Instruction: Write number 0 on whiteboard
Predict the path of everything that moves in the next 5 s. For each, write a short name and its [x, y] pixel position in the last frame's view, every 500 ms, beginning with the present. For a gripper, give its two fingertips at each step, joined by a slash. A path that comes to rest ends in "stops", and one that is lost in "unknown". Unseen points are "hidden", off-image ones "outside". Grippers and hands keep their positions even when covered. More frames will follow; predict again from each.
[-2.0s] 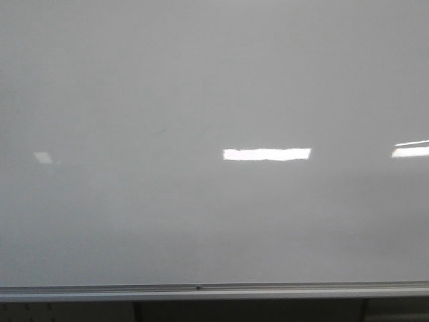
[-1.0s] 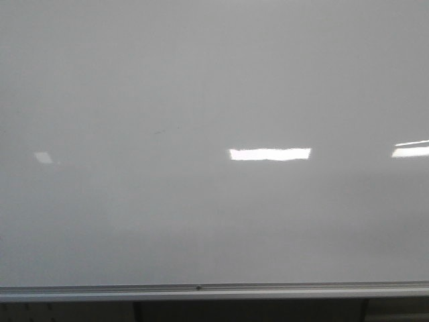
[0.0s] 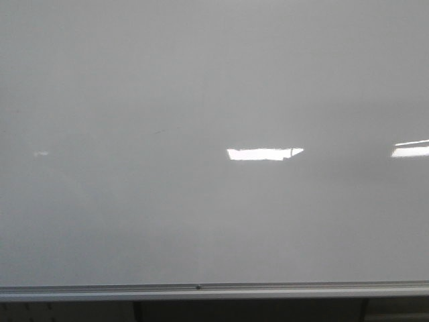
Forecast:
black-tipped whiteboard marker wrapped in tape: hidden hidden hidden hidden hidden hidden [4, 107] [149, 188] [181, 203] stops
robot's left gripper: outside outside outside outside outside outside outside [109, 234]/[112, 240] [128, 252]/[129, 259] stops
robot's right gripper: outside outside outside outside outside outside outside outside [337, 13]/[354, 71] [213, 100]/[247, 141] [215, 145]/[228, 161]

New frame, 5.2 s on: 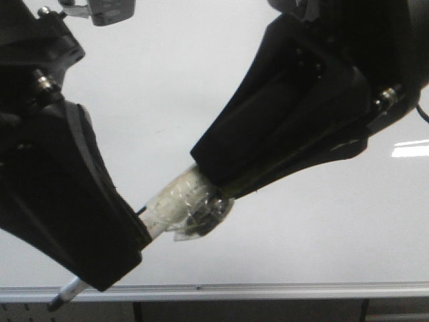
black-tipped whiteboard marker wrapped in tape: [180, 202] [186, 208] [308, 167] [349, 41] [349, 4] [326, 14] [302, 25] [298, 34] [310, 50] [322, 67] [310, 47]
robot's left gripper: [128, 252]/[128, 259] [134, 231]/[140, 272] [135, 233]/[140, 263] [137, 246]/[137, 246] [138, 244]/[138, 244] stops
robot's right gripper: [215, 145]/[228, 161] [215, 147]/[228, 161] [338, 174]/[350, 184] outside outside outside outside [316, 3]/[328, 5] [312, 27]/[324, 29] [327, 38]/[339, 39] [341, 33]/[354, 33]

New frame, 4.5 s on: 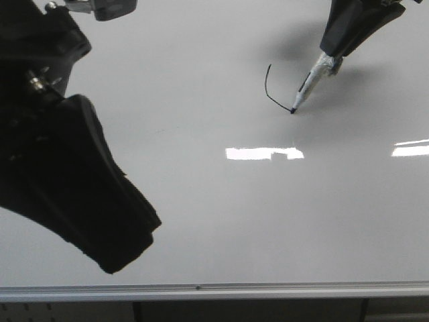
black-tipped whiteboard marker wrapped in tape: [322, 67] [310, 46] [297, 25] [285, 4] [291, 3] [298, 1] [292, 11] [265, 40] [244, 31] [126, 52] hidden
robot's left gripper: [139, 243]/[139, 243] [139, 243]/[139, 243] [139, 243]/[139, 243] [139, 243]/[139, 243] [139, 243]/[139, 243] [146, 235]/[147, 239] [170, 168]/[193, 180] [221, 99]/[250, 83] [229, 94]/[235, 91] [113, 107]/[117, 107] outside
robot's right gripper: [328, 39]/[340, 39] [342, 32]/[355, 32] outside outside outside/[296, 1] outside outside outside/[300, 7] outside outside outside

